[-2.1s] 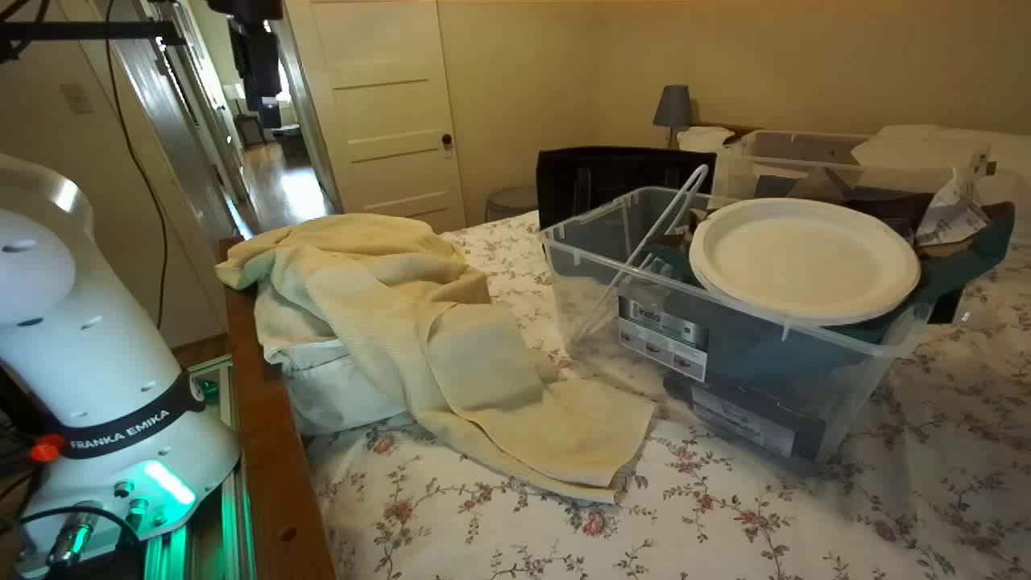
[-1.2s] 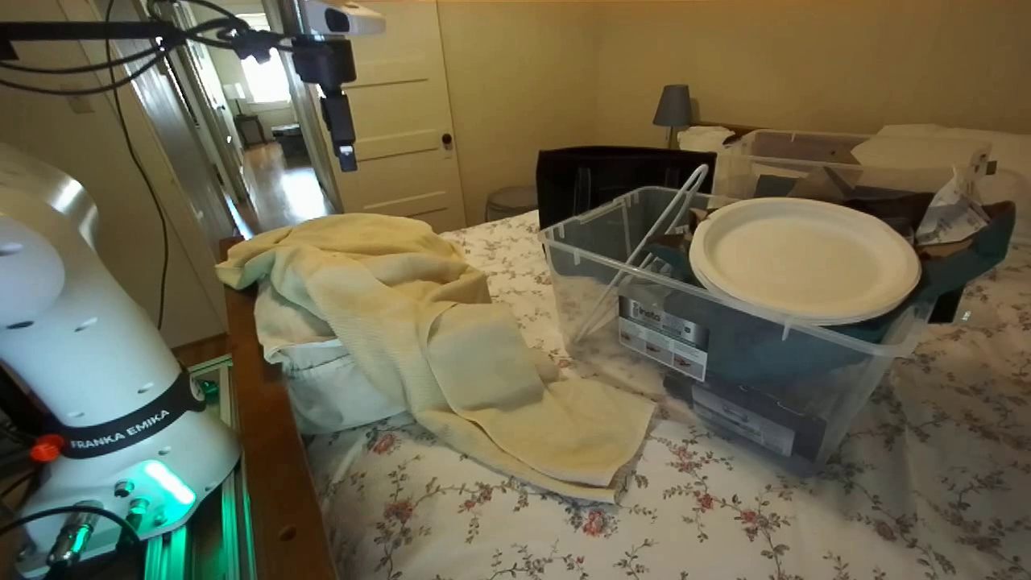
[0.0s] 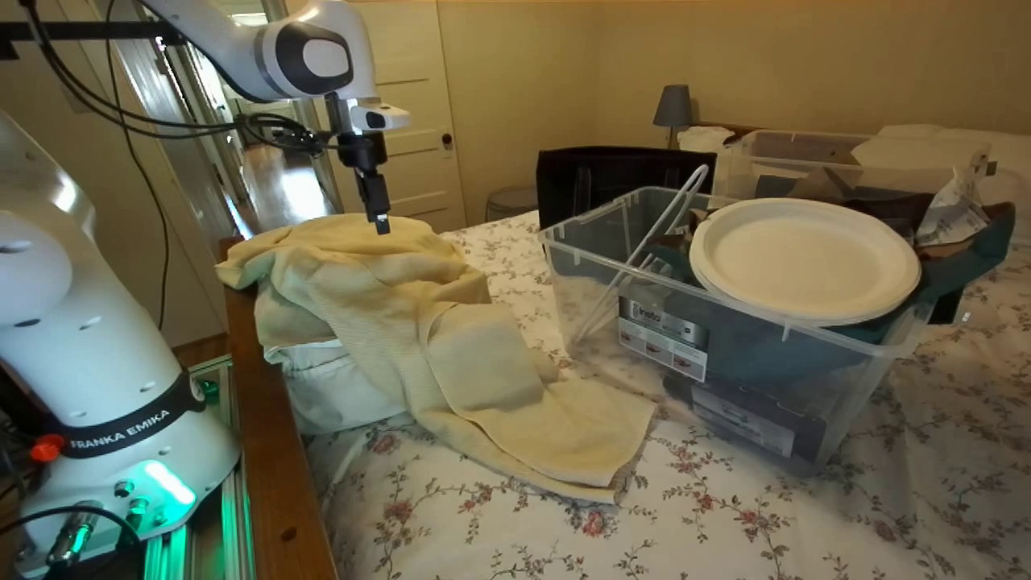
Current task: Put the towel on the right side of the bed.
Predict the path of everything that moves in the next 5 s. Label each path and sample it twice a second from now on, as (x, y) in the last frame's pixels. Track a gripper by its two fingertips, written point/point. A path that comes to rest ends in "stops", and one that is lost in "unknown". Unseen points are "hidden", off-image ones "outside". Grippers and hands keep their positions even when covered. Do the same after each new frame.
cream towel: (432, 343) (432, 343) (432, 345) (432, 342) (428, 324) (404, 254) (390, 222) (378, 199) (373, 205) (374, 238) (374, 244)
gripper: (384, 233)/(375, 222) (403, 264)/(394, 249) (408, 278)/(404, 270) (405, 265)/(404, 264) (387, 196)/(386, 195) (345, 87)/(345, 87) outside outside (355, 92)/(352, 91) (339, 174)/(336, 172) (343, 197)/(340, 195)

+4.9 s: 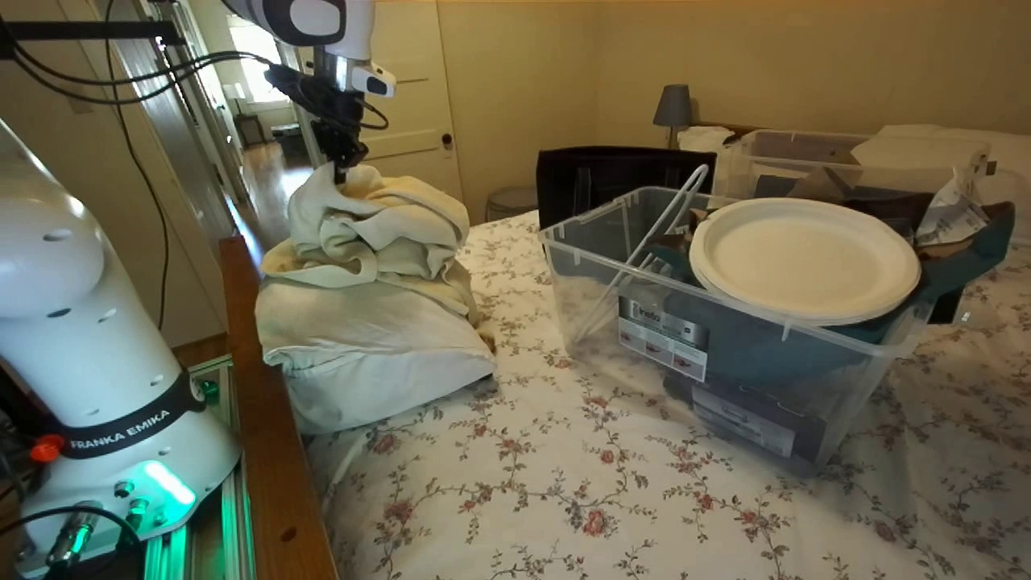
gripper: (340, 183)/(337, 181) (356, 241)/(354, 239) (356, 244)/(348, 240) (339, 175)/(320, 166) (371, 190)/(359, 181) (378, 201)/(367, 192) (409, 216)/(403, 205) (396, 256)/(391, 243) (392, 270)/(387, 258) (391, 263)/(389, 259) (397, 222)/(397, 222)

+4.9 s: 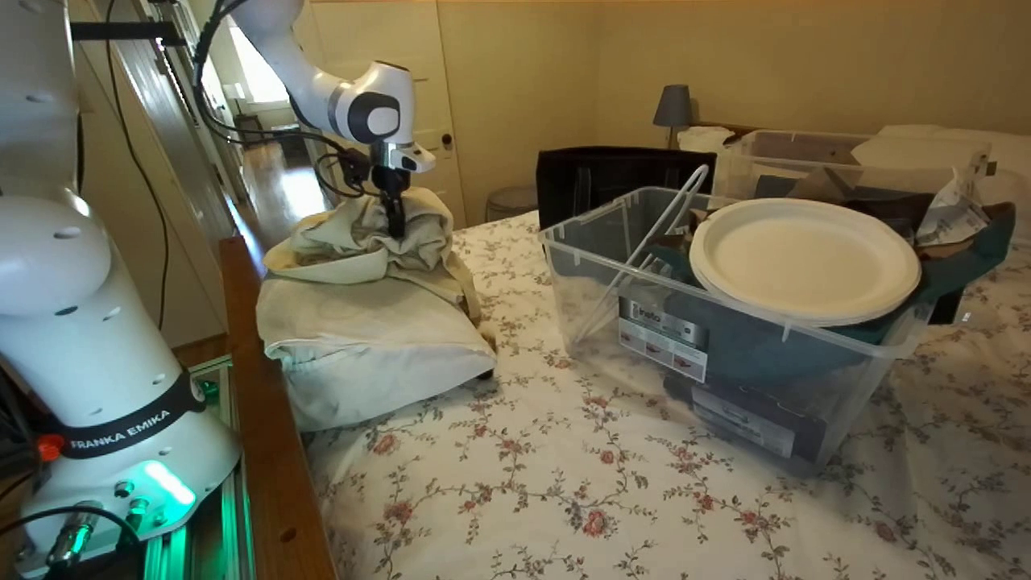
cream towel: (377, 245) (394, 221) (415, 214) (440, 233) (447, 249) (492, 284) (578, 345) (577, 405) (543, 451) (535, 467) (536, 467)
gripper: (392, 240)/(392, 240) (417, 176)/(417, 176) (418, 176)/(418, 176) (470, 208)/(470, 208) (474, 225)/(474, 225) (516, 259)/(516, 259) (569, 323)/(569, 322) (544, 336)/(545, 336) (503, 383)/(503, 383) (513, 394)/(514, 394) (518, 398)/(518, 398)

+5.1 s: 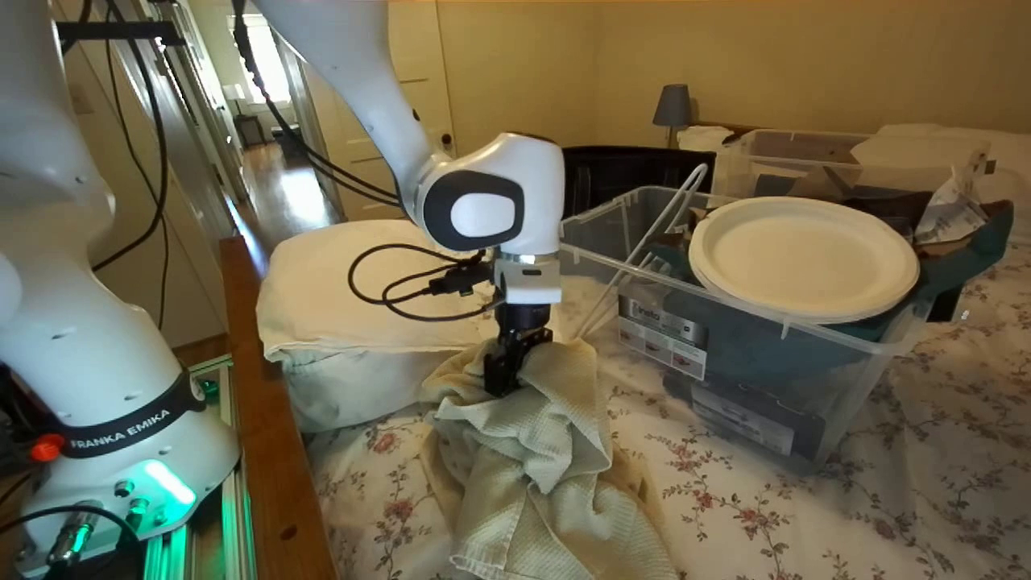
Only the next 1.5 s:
gripper: (518, 399)/(518, 399) (505, 414)/(505, 414) (509, 403)/(520, 389) (516, 383)/(541, 358)

